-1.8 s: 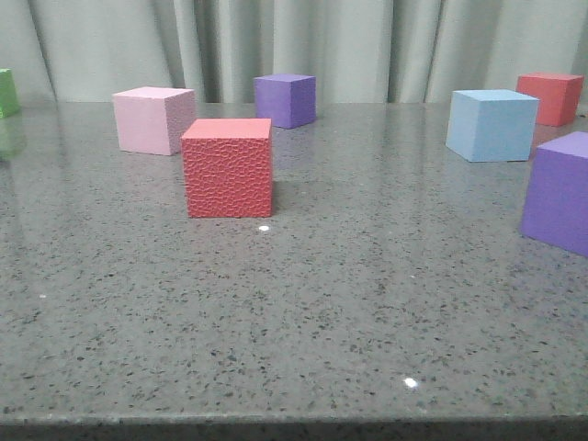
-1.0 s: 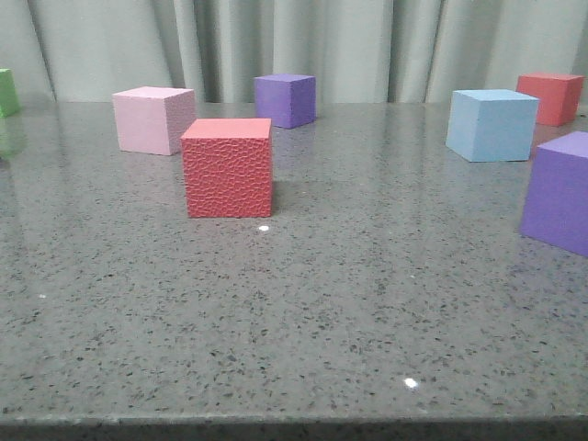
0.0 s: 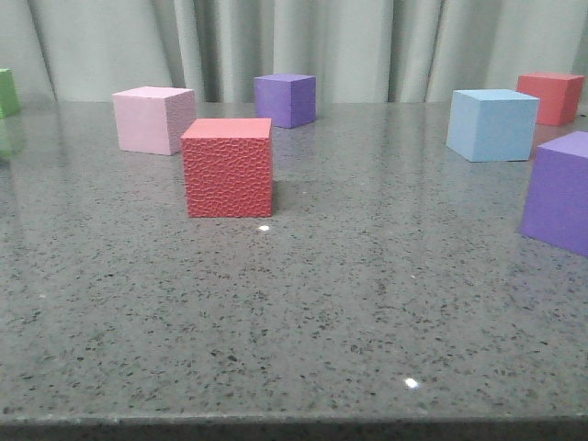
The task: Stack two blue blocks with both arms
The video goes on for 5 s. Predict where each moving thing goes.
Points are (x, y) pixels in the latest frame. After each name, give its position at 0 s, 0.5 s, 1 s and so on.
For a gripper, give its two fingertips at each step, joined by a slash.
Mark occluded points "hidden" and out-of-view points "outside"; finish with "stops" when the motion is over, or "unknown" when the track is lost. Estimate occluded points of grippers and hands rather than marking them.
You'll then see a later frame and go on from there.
robot's right gripper: outside outside outside outside outside outside (487, 34)/(552, 41) (470, 78)/(531, 85) (462, 92)/(521, 99) (459, 109)/(517, 117) (465, 110)/(511, 116)

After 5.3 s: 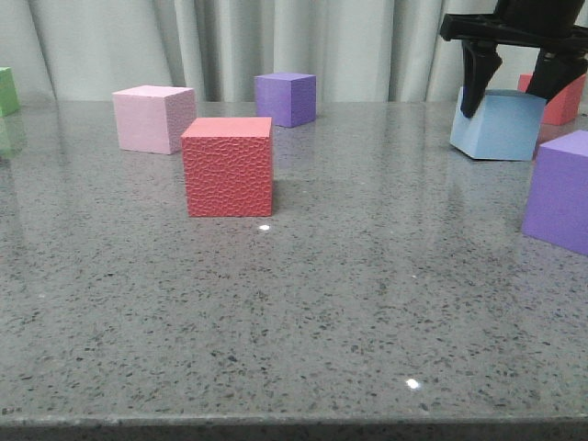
light blue block: (498, 124) (450, 82) (398, 63) (339, 81) (279, 99) (272, 110) (262, 108) (257, 124) stops
robot's right gripper: (465, 110)/(512, 116) (453, 104)/(501, 110) (334, 22)/(384, 29) (276, 80)/(325, 89) (253, 80)/(299, 93) (247, 92)/(293, 105) (238, 89)/(283, 104) (233, 84)/(287, 103) (202, 20)/(268, 39) outside outside

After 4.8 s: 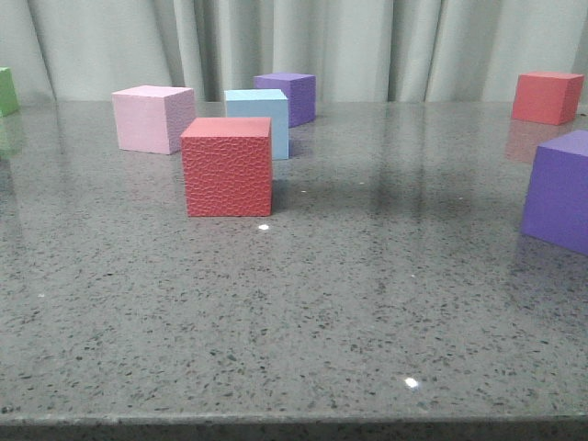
light blue block: hidden hidden hidden hidden (0, 126) (2, 76) (79, 24) (177, 19) (226, 35) (239, 40) (243, 48)
robot's left gripper: outside outside outside outside outside outside outside outside (206, 8)/outside (211, 4)/outside (215, 14)/outside

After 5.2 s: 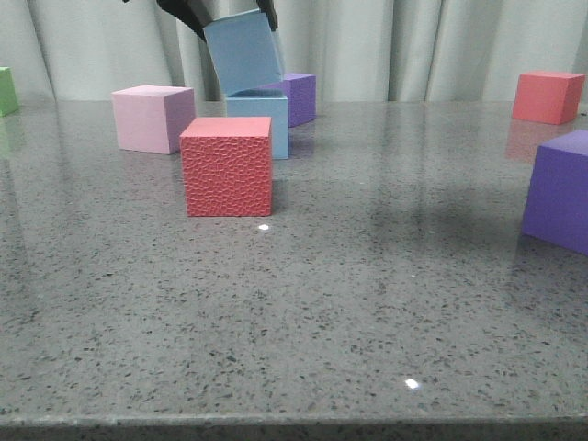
robot's left gripper: (216, 16)/outside (210, 20)/outside outside outside outside outside outside outside outside outside outside

